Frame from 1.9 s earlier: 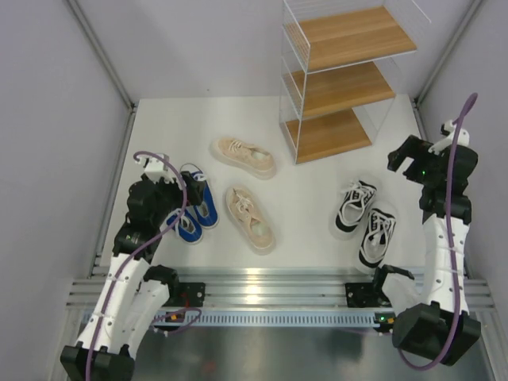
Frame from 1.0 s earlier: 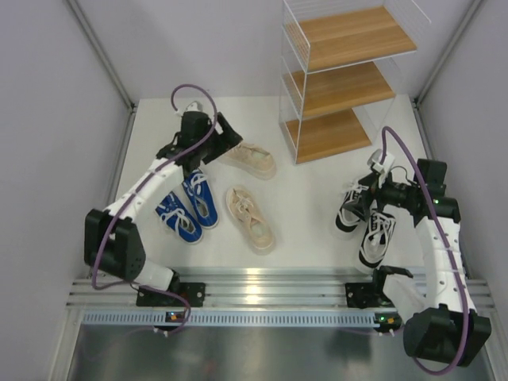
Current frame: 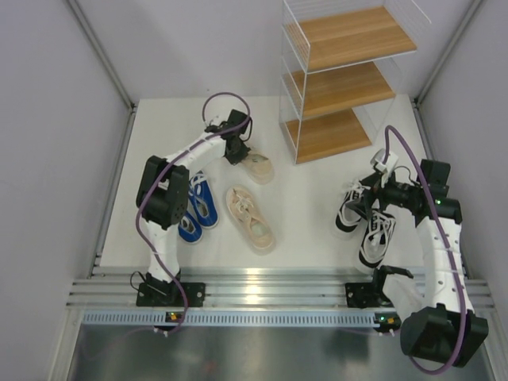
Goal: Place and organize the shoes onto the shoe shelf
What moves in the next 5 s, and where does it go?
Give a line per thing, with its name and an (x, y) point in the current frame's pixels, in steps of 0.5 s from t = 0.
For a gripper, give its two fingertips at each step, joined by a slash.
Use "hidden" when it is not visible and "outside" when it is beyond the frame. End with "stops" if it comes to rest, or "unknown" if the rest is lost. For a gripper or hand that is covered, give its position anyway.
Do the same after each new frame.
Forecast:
beige lace-up shoe: (246, 160) (248, 157) (273, 179) (315, 194) (341, 188) (346, 183) (344, 183) (348, 177) (348, 152) (342, 141) (340, 140)
robot's left gripper: (240, 160)/(241, 160) (235, 165)/(235, 165) (254, 181)/(254, 181) (302, 205)/(302, 204) (333, 189)/(333, 189) (336, 187)/(336, 187) (335, 189)/(337, 189) (322, 183)/(338, 184) (236, 181)/(260, 191) (204, 190)/(230, 196) (202, 191)/(229, 196)
robot's right gripper: (347, 203)/(363, 181) (347, 207)/(362, 184) (348, 208)/(360, 182) (348, 209)/(360, 185) (349, 213)/(368, 193) (351, 196)/(370, 182) (362, 185)/(363, 184) (368, 176)/(369, 176) (366, 154)/(367, 154) (356, 139)/(356, 138) (355, 145)/(355, 145)

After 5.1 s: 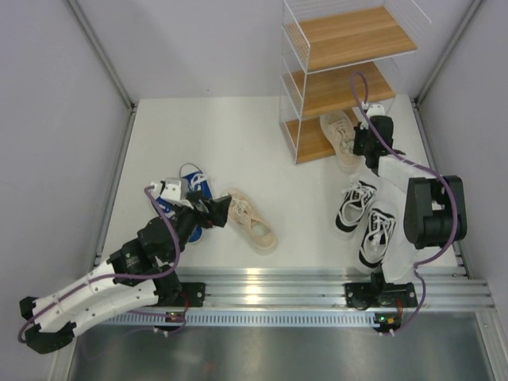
beige lace-up shoe: (249, 221) (249, 221) (249, 221) (249, 221) (249, 221) (249, 221) (249, 221) (249, 221) (249, 221) (253, 220) (271, 211)
robot's left gripper: (203, 191)/(230, 196) (205, 193)/(232, 197) (214, 202)/(239, 205) (219, 207)/(243, 209) (217, 208)/(240, 210) (217, 208)/(240, 210) (218, 208)/(241, 210) (220, 210)/(242, 211) (229, 223)/(243, 217) (242, 230)/(247, 228) (259, 220)/(259, 220)
robot's right gripper: (356, 143)/(357, 143) (355, 140)/(358, 140) (353, 140)/(368, 139) (347, 146)/(360, 136) (349, 164)/(351, 162) (354, 160)/(356, 158) (356, 147)/(359, 145) (350, 148)/(359, 142) (338, 175)/(349, 158) (334, 191)/(344, 173) (321, 231)/(314, 206)

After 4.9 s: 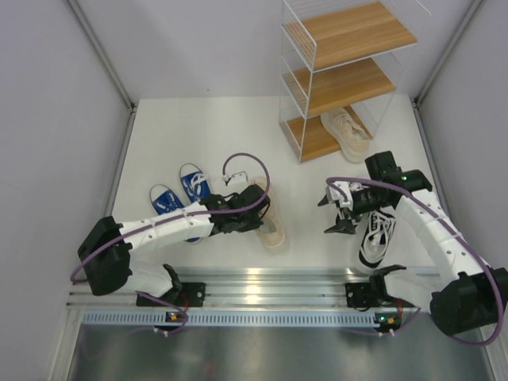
beige lace-up shoe: (268, 213) (284, 204) (289, 199) (300, 196) (337, 196) (338, 177) (336, 163) (332, 154) (326, 148) stops
robot's left gripper: (256, 222)/(256, 222) (274, 212)/(275, 211) (278, 211)/(278, 211) (275, 211)/(289, 206) (250, 194)/(271, 190) (238, 196)/(260, 194) (232, 198)/(254, 195) (230, 197)/(253, 194) (231, 195)/(254, 191) (231, 199)/(254, 196) (231, 199)/(253, 197)
robot's right gripper: (324, 231)/(319, 206) (303, 236)/(290, 215) (300, 232)/(291, 217) (300, 227)/(300, 226) (330, 219)/(329, 218) (336, 200)/(335, 199) (337, 185)/(336, 184) (332, 174)/(332, 173) (324, 166)/(323, 165) (322, 169)/(316, 160) (332, 164)/(331, 142)

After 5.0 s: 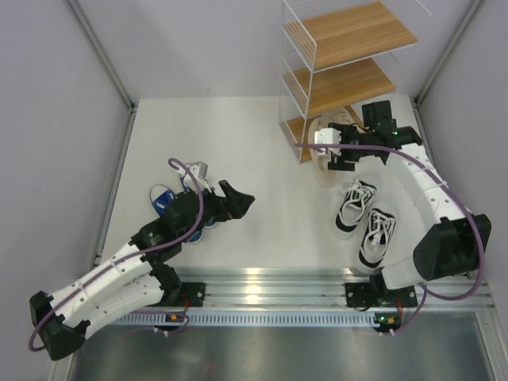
beige lace-up shoe: (323, 151) (323, 151) (323, 151) (323, 151) (323, 148) (322, 142) stops
robot's right gripper: (332, 164)/(332, 141) (317, 194)/(333, 176) (320, 175)/(339, 165) (329, 175)/(332, 173) (338, 164)/(340, 163) (339, 156)/(341, 155) (336, 152)/(339, 150) (334, 147)/(347, 139) (353, 159)/(372, 148) (352, 160)/(370, 152) (357, 152)/(367, 147)

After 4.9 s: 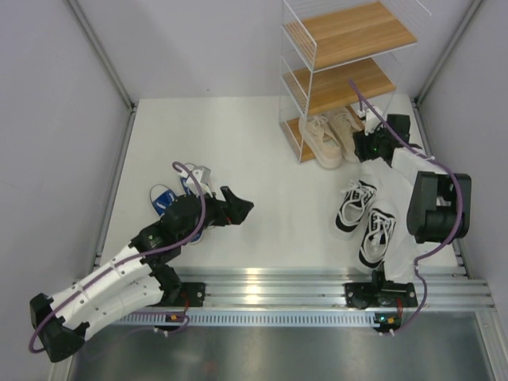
black and white sneaker: (356, 206) (356, 206) (356, 206) (356, 206) (356, 206) (355, 206) (339, 214) (301, 211) (274, 194) (271, 191) (294, 205)
robot's left gripper: (230, 203)/(251, 203) (231, 203)/(253, 204) (231, 203)/(253, 203) (249, 203)/(267, 207) (316, 205)/(334, 212) (333, 205)/(347, 211) (332, 210)/(332, 210) (286, 214)/(286, 214) (261, 199)/(261, 199) (261, 197)/(261, 197) (257, 206)/(278, 199)
robot's right gripper: (356, 153)/(368, 147) (359, 151)/(365, 147) (356, 150)/(369, 142) (368, 156)/(386, 144) (367, 182)/(388, 170) (372, 181)/(393, 171) (371, 185)/(390, 176) (332, 199)/(343, 182) (283, 198)/(295, 180) (273, 190)/(281, 183) (293, 194)/(293, 193)

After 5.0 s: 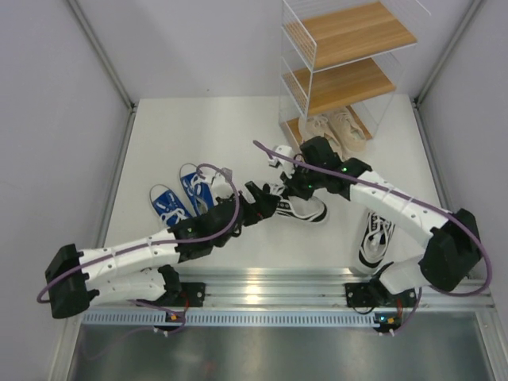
black and white sneaker: (293, 204) (313, 216) (312, 220) (308, 220) (302, 217) (302, 216) (302, 217) (329, 204) (350, 169) (353, 123) (340, 98)
robot's left gripper: (257, 205)/(278, 197) (265, 221)/(278, 219) (281, 219)/(289, 218) (285, 220)/(286, 219) (275, 218)/(277, 216) (275, 216)/(277, 215) (274, 217)/(276, 216) (259, 200)/(268, 196) (240, 195)/(255, 195) stops
robot's right gripper: (290, 192)/(290, 191) (316, 204)/(317, 203) (316, 209)/(316, 208) (316, 218)/(317, 202) (331, 237)/(326, 212) (330, 239)/(326, 222) (327, 233)/(327, 232) (344, 218)/(344, 217) (367, 191)/(368, 190) (366, 137)/(367, 136) (346, 105)/(347, 104)

